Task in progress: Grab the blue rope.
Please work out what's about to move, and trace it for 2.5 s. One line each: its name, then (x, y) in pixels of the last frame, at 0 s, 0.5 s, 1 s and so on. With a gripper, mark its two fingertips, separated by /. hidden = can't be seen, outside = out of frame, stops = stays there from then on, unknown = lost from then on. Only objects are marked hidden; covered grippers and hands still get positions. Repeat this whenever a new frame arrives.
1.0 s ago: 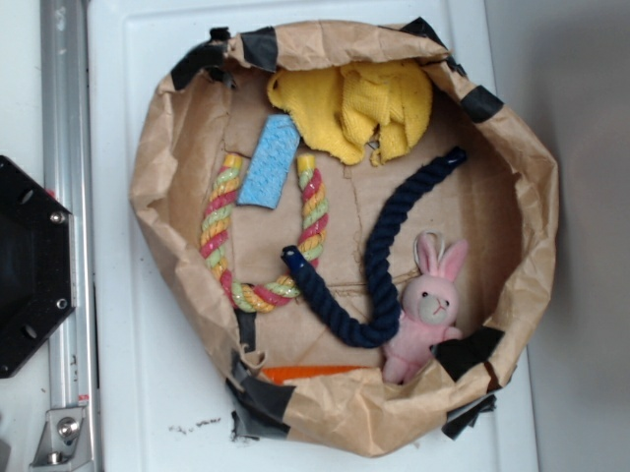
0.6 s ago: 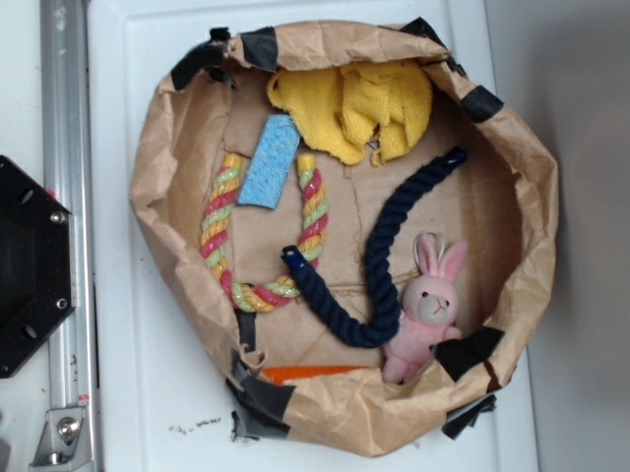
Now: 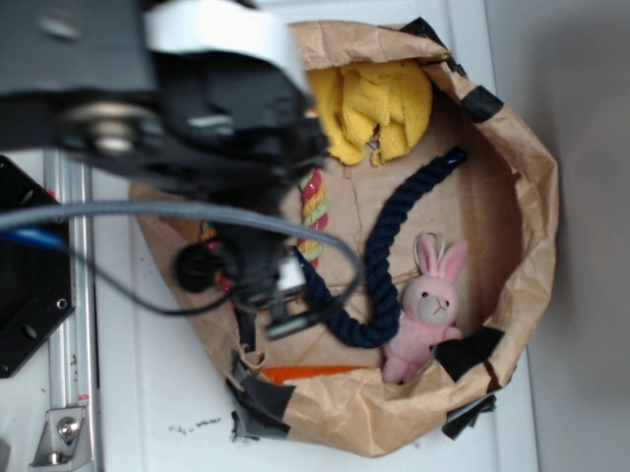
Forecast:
dark blue rope: (376, 258) (375, 259) (374, 261) (361, 260) (340, 258) (323, 256)
pink plush bunny: (425, 315) (430, 319) (435, 324) (435, 322) (432, 316) (429, 311)
orange toy carrot: (325, 379) (325, 379) (325, 379) (323, 375) (321, 369) (319, 365)
black robot gripper: (268, 177)/(246, 254) (316, 209)/(298, 280) (365, 241)/(349, 306) (367, 252)/(356, 306) (338, 250)/(332, 289) (315, 248)/(313, 275)

